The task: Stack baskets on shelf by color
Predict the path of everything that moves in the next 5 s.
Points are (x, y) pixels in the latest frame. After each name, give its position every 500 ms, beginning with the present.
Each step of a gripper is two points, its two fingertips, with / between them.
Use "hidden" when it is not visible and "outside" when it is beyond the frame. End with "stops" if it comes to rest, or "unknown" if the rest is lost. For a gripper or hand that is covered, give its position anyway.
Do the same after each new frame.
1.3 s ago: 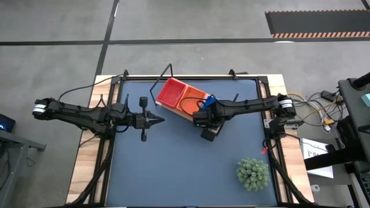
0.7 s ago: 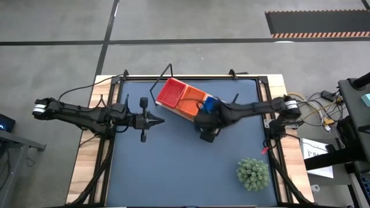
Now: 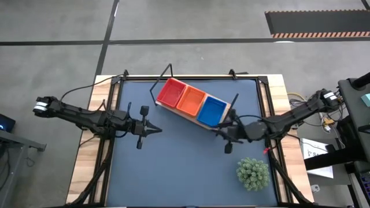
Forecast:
robot's left gripper: (162, 129)/(162, 129) (151, 128)/(151, 128) (143, 124)/(143, 124) (143, 122)/(143, 122) stops
robot's right gripper: (209, 130)/(209, 128) (225, 123)/(225, 122) (232, 119)/(232, 118) (239, 112)/(239, 112) (243, 109)/(243, 109) (242, 107)/(242, 107) (236, 115)/(236, 115) stops

